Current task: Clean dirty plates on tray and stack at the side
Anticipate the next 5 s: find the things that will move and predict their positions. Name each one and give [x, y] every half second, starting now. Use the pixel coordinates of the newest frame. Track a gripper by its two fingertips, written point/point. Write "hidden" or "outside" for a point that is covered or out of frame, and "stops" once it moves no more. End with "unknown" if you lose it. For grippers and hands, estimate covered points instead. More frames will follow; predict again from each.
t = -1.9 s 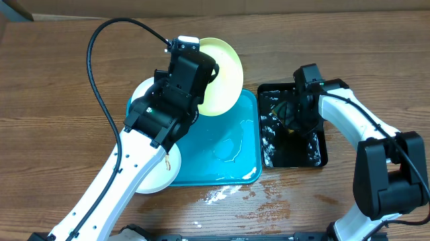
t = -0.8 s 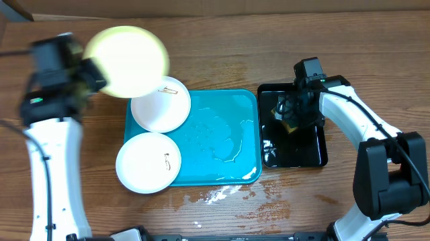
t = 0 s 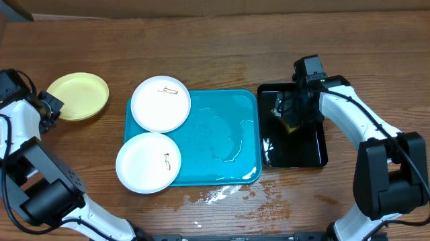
robot's left gripper: [54, 113]/[54, 113] [56, 121]/[74, 97] [106, 106]/[113, 84] [103, 98]/[117, 77] [121, 108]/[143, 89] [117, 117]/[141, 101] [127, 123]/[155, 112] [116, 146]/[141, 136] [119, 163]/[121, 162] [102, 180]/[128, 165] [119, 177]/[140, 164]
robot's right gripper: [278, 109]/[306, 112] [279, 106]/[308, 108] [290, 124]/[292, 124] [275, 107]/[300, 109] [281, 110]/[290, 111] [280, 108]/[291, 110] [277, 111]/[302, 114] [280, 122]/[305, 125] stops

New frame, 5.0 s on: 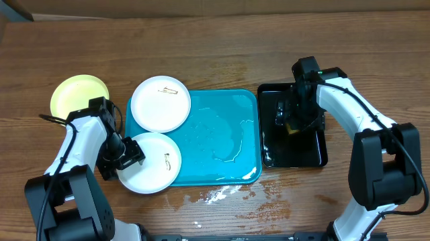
white plate: [148, 163] [164, 162] [196, 152] [210, 147] [211, 147] [212, 147] [212, 145] stops
robot's left gripper: [119, 177]/[140, 164] [133, 173]/[155, 162] [168, 155]/[192, 149] [173, 152]/[195, 148] [179, 148]/[194, 146] [183, 154]/[183, 153] [180, 153]/[184, 151] [178, 152]/[183, 150] stops
robot's right gripper: [280, 125]/[307, 128] [280, 125]/[307, 129] [280, 127]/[308, 130] [279, 127]/[308, 130] [278, 124]/[308, 128] [279, 119]/[309, 123] [281, 119]/[305, 120] [284, 123]/[303, 125] [288, 131]/[299, 133] [280, 114]/[303, 117] [284, 111]/[299, 113]

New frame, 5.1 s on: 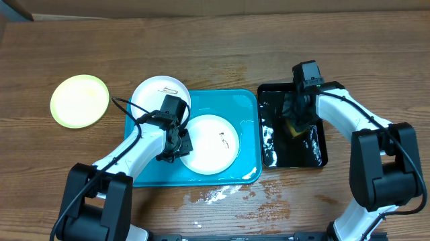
white plate: [209, 145] [209, 145] [209, 144] [211, 144] [211, 144] [211, 144] [211, 144] [211, 144] [211, 142] [212, 139] [213, 136]
green and yellow sponge: [294, 123] [295, 121] [294, 122] [292, 121] [292, 121] [293, 120] [293, 119] [293, 120] [296, 114] stops
robot's left gripper: [175, 153]/[183, 151] [172, 150]/[186, 148] [177, 149]/[183, 149] [181, 147]/[181, 146] [180, 147]/[181, 147] [180, 147]/[181, 147] [180, 147]/[181, 147] [180, 147]/[181, 147] [181, 145]/[181, 145] [182, 150]/[182, 150] [185, 146]/[186, 146]
robot's right gripper: [290, 112]/[292, 112] [280, 111]/[308, 115] [281, 123]/[307, 126] [285, 126]/[302, 128] [279, 116]/[305, 120] [285, 106]/[296, 108] [282, 110]/[303, 113] [294, 123]/[294, 123] [294, 112]/[295, 112] [291, 115]/[292, 115] [294, 110]/[295, 110]

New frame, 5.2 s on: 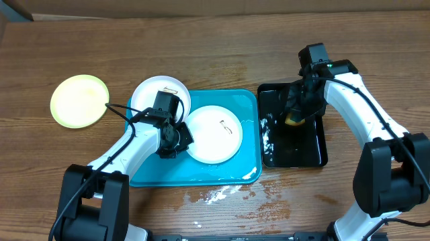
white plate: [213, 135] [212, 136] [212, 137] [212, 137] [215, 135] [218, 136] [218, 138] [218, 138] [218, 140] [218, 144] [218, 147]
green and yellow sponge: [296, 114] [297, 115] [298, 115] [298, 114] [274, 115] [244, 124] [229, 132] [231, 135] [234, 142] [236, 148] [236, 151]
robot's right gripper: [295, 111]/[295, 111] [296, 113]/[296, 113] [297, 111]/[297, 111] [297, 111]/[298, 111] [276, 112]/[277, 112] [232, 123]/[233, 123] [230, 121]/[231, 121] [226, 129]/[238, 129] [227, 134]/[245, 133] [235, 143]/[240, 144] [239, 145]/[239, 145]

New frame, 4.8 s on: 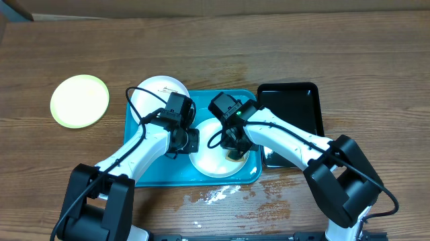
green and yellow sponge: [236, 151] [235, 151] [230, 147] [223, 140] [218, 135] [218, 122] [242, 108] [280, 116] [295, 132] stops
robot's left gripper: [189, 146]/[189, 146] [189, 147]/[189, 147] [184, 147]/[184, 147] [183, 146]/[183, 146] [183, 147]/[183, 147] [184, 147]/[184, 147] [185, 148]/[185, 148] [181, 149]/[189, 149] [178, 149]/[192, 149] [178, 151]/[191, 151] [181, 152]/[189, 151]
robot's right gripper: [239, 145]/[239, 145] [237, 145]/[238, 145] [230, 141]/[230, 141] [224, 135]/[224, 135] [219, 132]/[219, 132] [216, 125]/[216, 125] [241, 90]/[241, 90] [290, 117]/[291, 117] [287, 123]/[312, 132] [288, 131]/[306, 136] [286, 128]/[306, 133]

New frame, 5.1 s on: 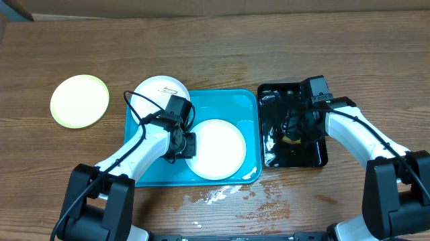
white plate: [215, 149] [215, 149] [216, 151] [217, 129] [217, 108] [226, 88] [268, 76] [275, 71] [232, 68] [180, 65] [128, 62]
robot's left gripper: [181, 153]/[189, 153] [181, 153]/[190, 152] [186, 150]/[186, 150] [178, 128]/[178, 128] [178, 110]/[178, 110] [188, 86]/[188, 86] [234, 66]/[234, 66] [256, 62]/[256, 63] [249, 63]/[249, 63] [218, 80]/[219, 80] [95, 79]/[95, 79]
robot's right gripper: [286, 127]/[306, 132] [293, 117]/[305, 120] [287, 118]/[312, 124] [286, 119]/[312, 125] [289, 115]/[317, 121] [276, 104]/[302, 113] [319, 93]/[341, 112] [330, 93]/[351, 114] [330, 93]/[351, 114] [316, 94]/[339, 113] [291, 100]/[317, 114]

